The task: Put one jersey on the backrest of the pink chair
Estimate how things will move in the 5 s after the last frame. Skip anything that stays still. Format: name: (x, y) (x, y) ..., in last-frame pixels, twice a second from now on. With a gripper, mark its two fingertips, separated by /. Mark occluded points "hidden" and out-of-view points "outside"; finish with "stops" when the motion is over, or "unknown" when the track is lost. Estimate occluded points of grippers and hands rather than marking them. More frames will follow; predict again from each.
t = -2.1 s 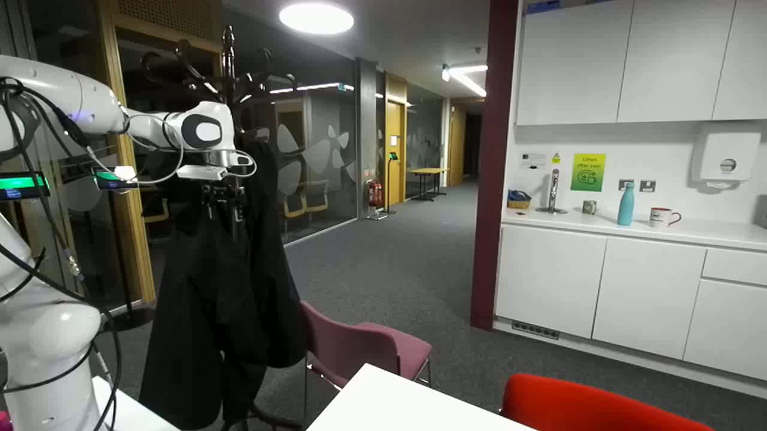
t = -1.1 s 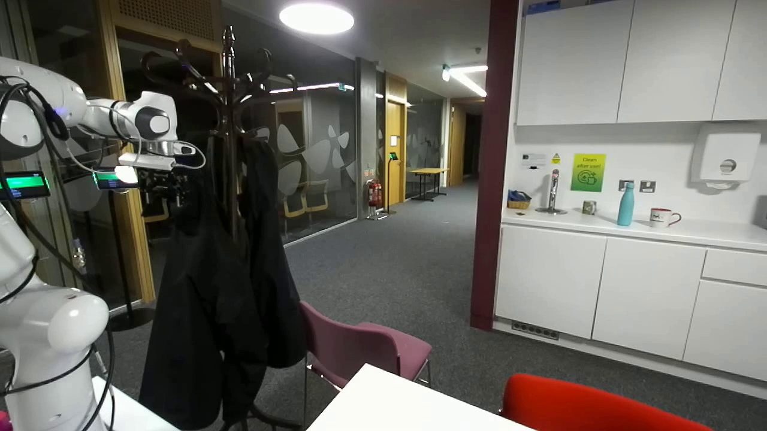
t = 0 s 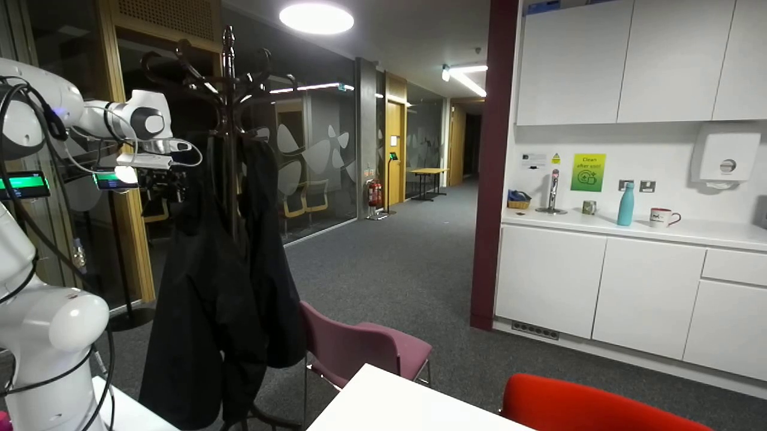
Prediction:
gripper: (183, 201)/(156, 199) (180, 196)/(153, 197) (177, 187)/(150, 191) (170, 176)/(145, 183) (168, 167)/(145, 177) (170, 160)/(151, 171) (174, 160)/(158, 170) (171, 164)/(165, 167) (162, 158)/(162, 158) (153, 149)/(153, 150) (143, 143)/(143, 143)

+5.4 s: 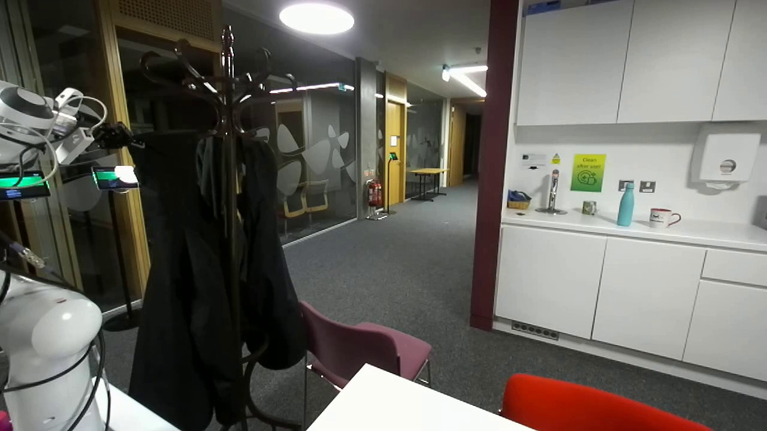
black jacket: (182, 295) (182, 295) (182, 295) (169, 303) (149, 302) (142, 303) (153, 310) (158, 312) (159, 312) (163, 313) (172, 317)
gripper: (144, 145)/(144, 145) (145, 145)/(145, 145) (145, 147)/(145, 147) (129, 152)/(129, 152) (111, 164)/(111, 164) (114, 167)/(114, 167) (119, 164)/(119, 165) (126, 161)/(126, 161) (132, 163)/(132, 163) (138, 172)/(138, 173) (151, 188)/(151, 188)

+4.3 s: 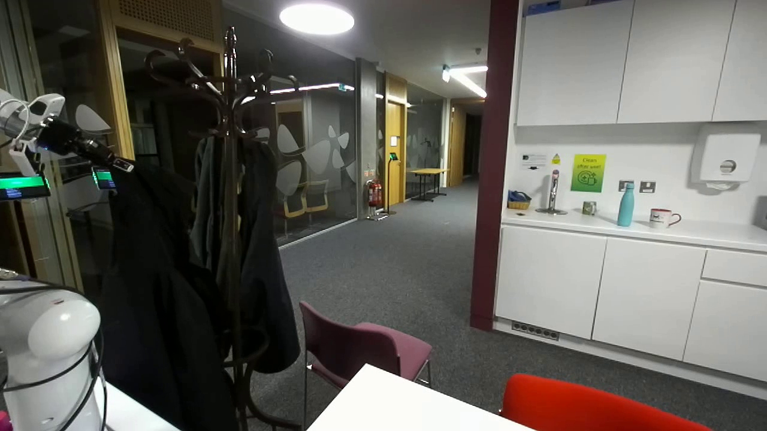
black jacket: (159, 311) (171, 315) (175, 320) (175, 322) (175, 323) (182, 317) (206, 314) (233, 315) (249, 321) (247, 326) (248, 329)
gripper: (134, 168)/(134, 168) (148, 183)/(148, 183) (154, 198)/(154, 198) (153, 201)/(153, 201) (153, 201)/(153, 201) (165, 192)/(165, 192) (185, 190)/(185, 190) (211, 200)/(211, 200) (231, 202)/(231, 202) (239, 215)/(239, 215) (239, 216)/(239, 216)

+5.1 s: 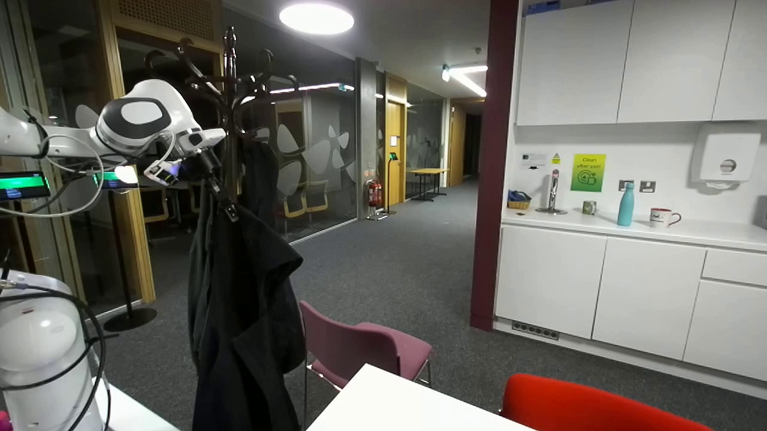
black jacket: (249, 329) (264, 327) (294, 318) (296, 319) (299, 320) (303, 320) (314, 318) (324, 315) (332, 314) stops
gripper: (239, 219)/(239, 219) (262, 215)/(262, 215) (293, 204)/(293, 204) (307, 210)/(307, 210) (306, 215)/(306, 215) (312, 225)/(312, 225) (330, 214)/(330, 214) (337, 207)/(337, 207) (337, 214)/(337, 214) (340, 221)/(340, 221) (344, 216)/(344, 216)

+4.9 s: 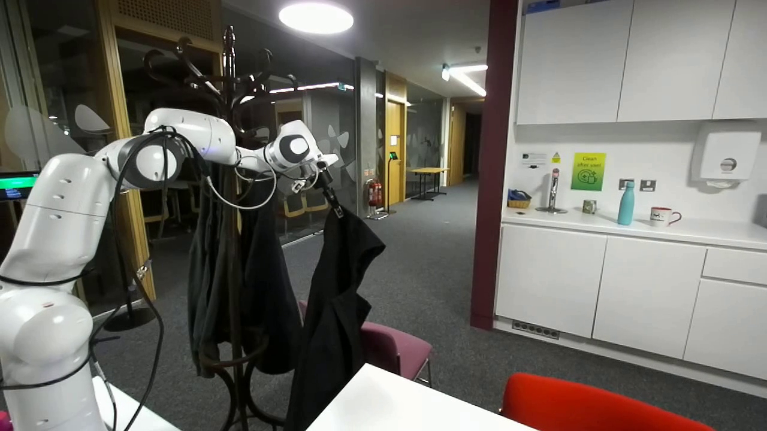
black jacket: (334, 314) (336, 318) (339, 323) (341, 332) (347, 356) (350, 369) stops
gripper: (343, 216)/(343, 216) (355, 224)/(355, 224) (355, 240)/(355, 240) (356, 237)/(356, 236) (355, 222)/(355, 218) (349, 199)/(349, 195) (339, 183)/(338, 179) (335, 178)/(333, 175) (330, 173)/(328, 169) (322, 170)/(320, 165) (313, 169)/(311, 164)

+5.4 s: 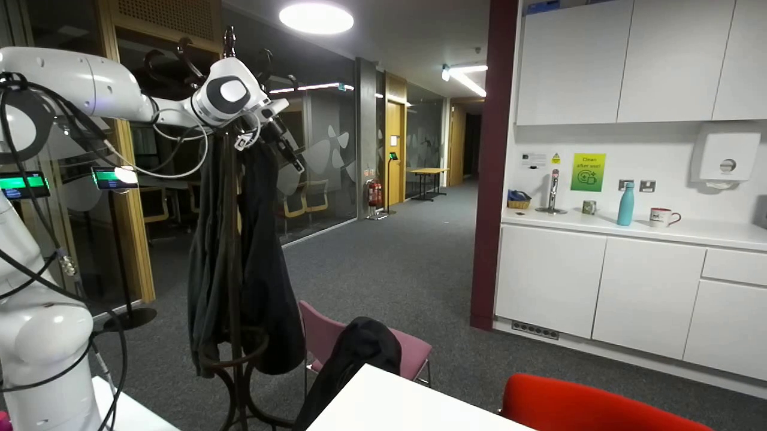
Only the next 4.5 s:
gripper: (303, 171)/(301, 167) (288, 176)/(282, 171) (278, 175)/(269, 169) stops

